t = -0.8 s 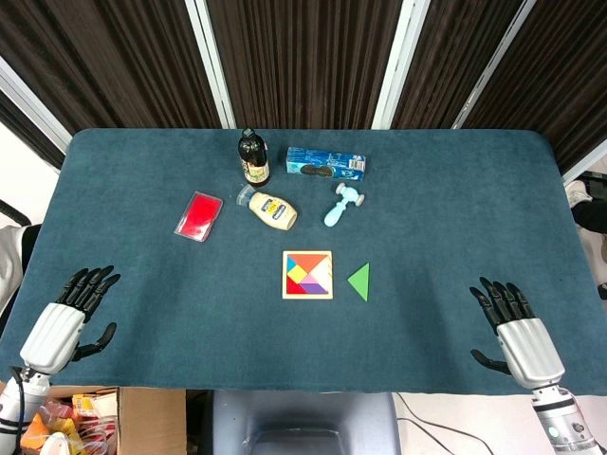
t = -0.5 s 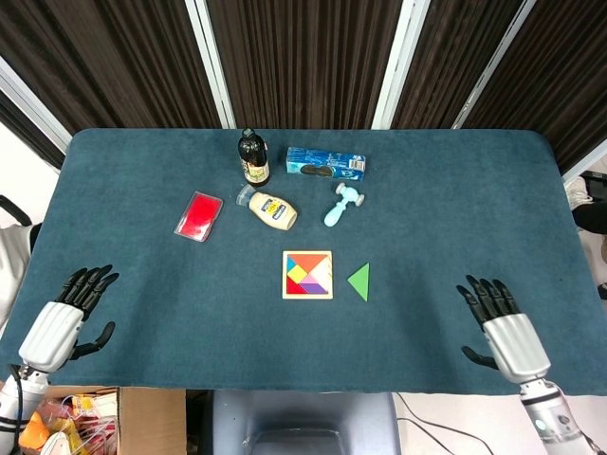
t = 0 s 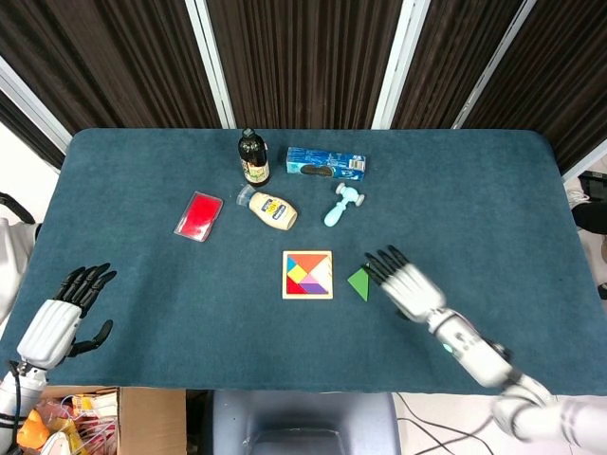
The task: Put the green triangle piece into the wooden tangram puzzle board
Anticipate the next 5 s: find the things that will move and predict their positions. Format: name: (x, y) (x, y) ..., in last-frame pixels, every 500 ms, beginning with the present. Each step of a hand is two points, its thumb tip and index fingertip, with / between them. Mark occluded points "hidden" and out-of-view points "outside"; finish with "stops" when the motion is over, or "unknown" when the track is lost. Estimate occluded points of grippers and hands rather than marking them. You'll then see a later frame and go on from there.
right robot hand: (387, 305)/(362, 265) (357, 279)/(342, 246) (352, 277)/(335, 251) (351, 275)/(334, 250) (329, 264)/(311, 239) (315, 261)/(297, 235) (309, 264)/(291, 239) (307, 267)/(289, 243) stops

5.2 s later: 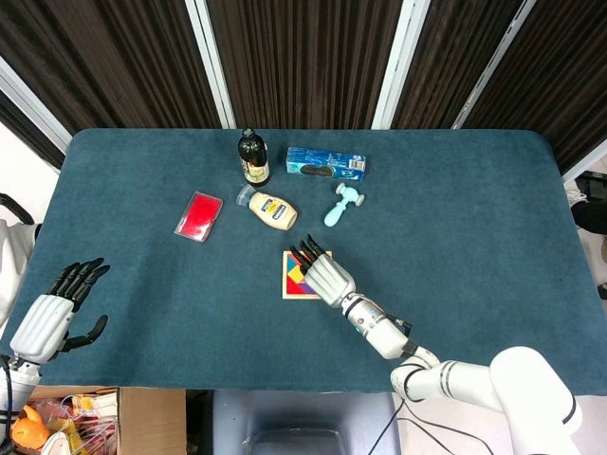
right robot hand: (307, 271)/(290, 247) (309, 269)/(292, 245) (311, 275)/(294, 252) (312, 285)/(295, 264) (316, 288)/(300, 267) (318, 289)/(303, 267) (320, 284)/(306, 261) (320, 273)/(307, 249) (321, 270)/(309, 247) (325, 273)/(312, 250) (325, 275)/(312, 252)

